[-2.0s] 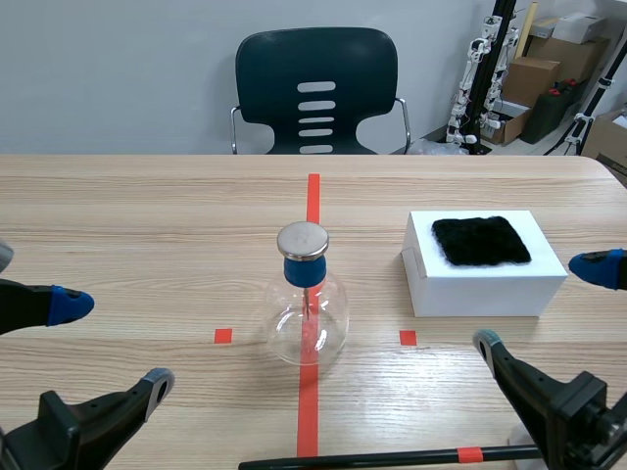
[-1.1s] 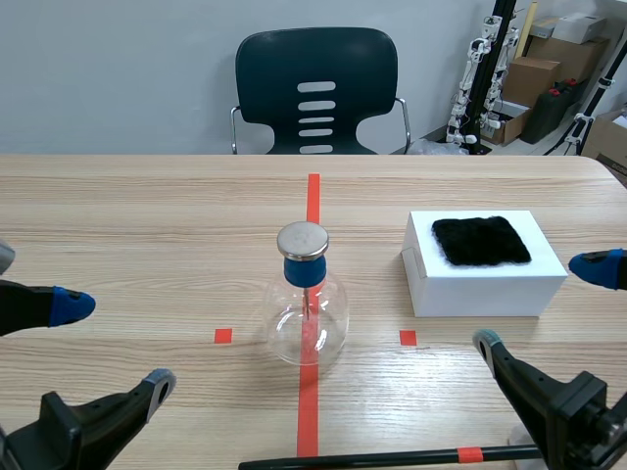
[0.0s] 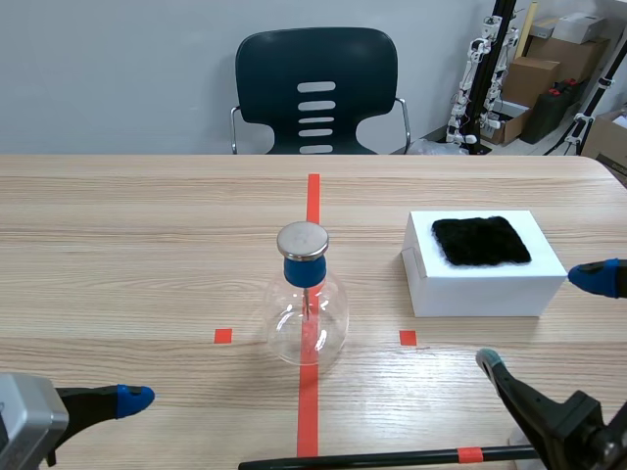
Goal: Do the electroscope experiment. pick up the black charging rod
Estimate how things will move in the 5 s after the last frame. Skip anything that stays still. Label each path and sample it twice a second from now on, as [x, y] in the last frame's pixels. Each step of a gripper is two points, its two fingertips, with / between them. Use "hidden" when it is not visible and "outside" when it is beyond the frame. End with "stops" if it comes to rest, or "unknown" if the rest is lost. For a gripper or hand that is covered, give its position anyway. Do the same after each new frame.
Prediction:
robot's left gripper: [158, 401]/outside [209, 363]/[271, 435] [227, 328]/[294, 406] [202, 329]/[273, 397] [176, 366]/[246, 425] [166, 337]/[238, 390] [177, 311]/[249, 360] [194, 339]/[263, 387] [206, 337]/[274, 389] [213, 319]/[279, 373] [213, 319]/[279, 373]
robot's right gripper: [491, 364]/[577, 295] [512, 416]/[555, 309] [514, 430]/[531, 319] outside/[510, 386] outside/[504, 398] outside/[472, 434] outside/[457, 424] outside/[453, 418] outside/[456, 437] outside/[461, 457] outside/[462, 463]

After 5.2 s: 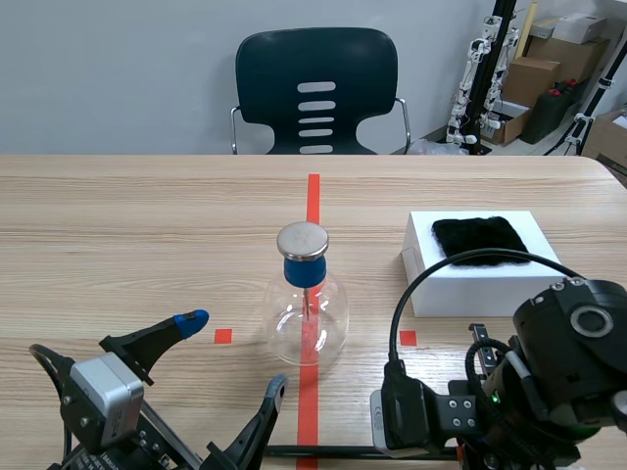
black charging rod with red tape: [405, 452] [451, 448] [498, 443] [535, 419] [558, 415] [532, 362] [512, 267] [530, 253] [538, 331] [547, 409] [546, 401]
robot's right gripper: outside/[462, 463] [495, 458]/[491, 444] outside/[571, 460] [609, 436]/[601, 421] outside/[625, 408] [606, 362]/[599, 348] [552, 295]/[551, 282] [609, 282]/[610, 267] [612, 393]/[610, 375] outside outside

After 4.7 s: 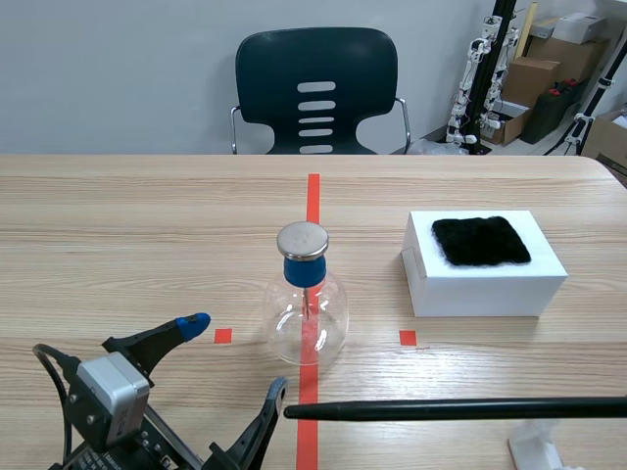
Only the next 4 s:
black charging rod with red tape: [547, 407] [545, 397] [544, 391] stops

